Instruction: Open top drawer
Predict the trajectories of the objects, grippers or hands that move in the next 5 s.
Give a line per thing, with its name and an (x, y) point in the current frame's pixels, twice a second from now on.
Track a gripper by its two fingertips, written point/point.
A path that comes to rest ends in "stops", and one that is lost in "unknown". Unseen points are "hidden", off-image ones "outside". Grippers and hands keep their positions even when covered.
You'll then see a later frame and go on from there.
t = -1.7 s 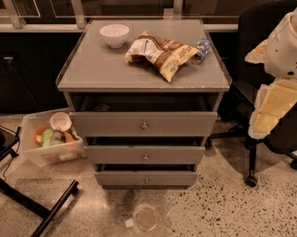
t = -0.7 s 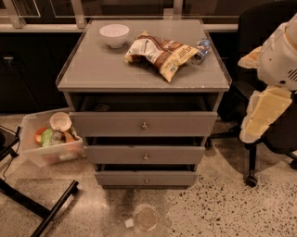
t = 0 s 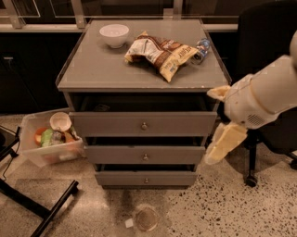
white gripper with yellow fingers: (208, 162)/(207, 93) (205, 157)/(206, 88) (193, 155)/(198, 92) (177, 156)/(186, 101) (161, 158)/(174, 112) (153, 151)/(169, 109) (149, 145)/(168, 105) (147, 142)/(169, 103) (148, 140)/(169, 105) (154, 128)/(168, 109) (156, 124)/(167, 110)

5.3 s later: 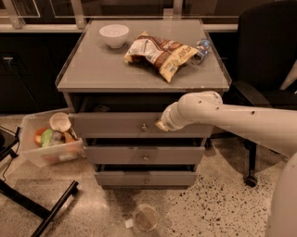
grey top drawer: (144, 107) (144, 107) (144, 107) (144, 108) (144, 109) (144, 109) (144, 112) (144, 113) stops
white gripper with yellow fingers: (156, 124)/(167, 110) (156, 124)/(167, 110) (155, 124)/(167, 110) (152, 130)/(168, 109) (152, 140)/(169, 110) (152, 152)/(171, 111) (155, 157)/(173, 116) (159, 147)/(173, 117) (163, 142)/(173, 121) (165, 139)/(173, 124) (168, 136)/(173, 128)

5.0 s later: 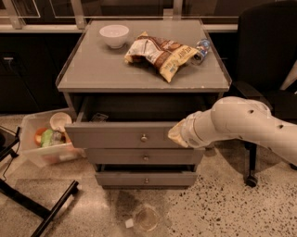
white gripper with yellow fingers: (168, 136)/(173, 128) (166, 129)/(168, 124) (166, 123)/(167, 118) (167, 119)/(168, 114) (168, 116)/(170, 112) (171, 113)/(173, 109) (174, 111)/(176, 107) (181, 111)/(182, 108) (182, 114)/(183, 110) (181, 117)/(182, 113) (181, 121)/(183, 113)

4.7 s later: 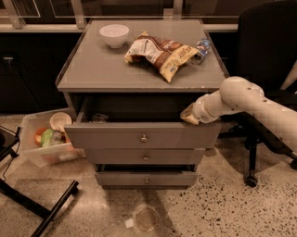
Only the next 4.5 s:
grey top drawer: (144, 115) (144, 118) (144, 125) (143, 133) (143, 135) (143, 138) (142, 139) stops
white gripper with yellow fingers: (181, 118)/(182, 114) (182, 122)/(184, 112) (183, 134)/(188, 107) (184, 145)/(190, 105) (183, 150)/(186, 114) (182, 153)/(181, 127) (181, 155)/(180, 143) (181, 157)/(180, 152) (181, 157)/(180, 152) (182, 160)/(179, 153)

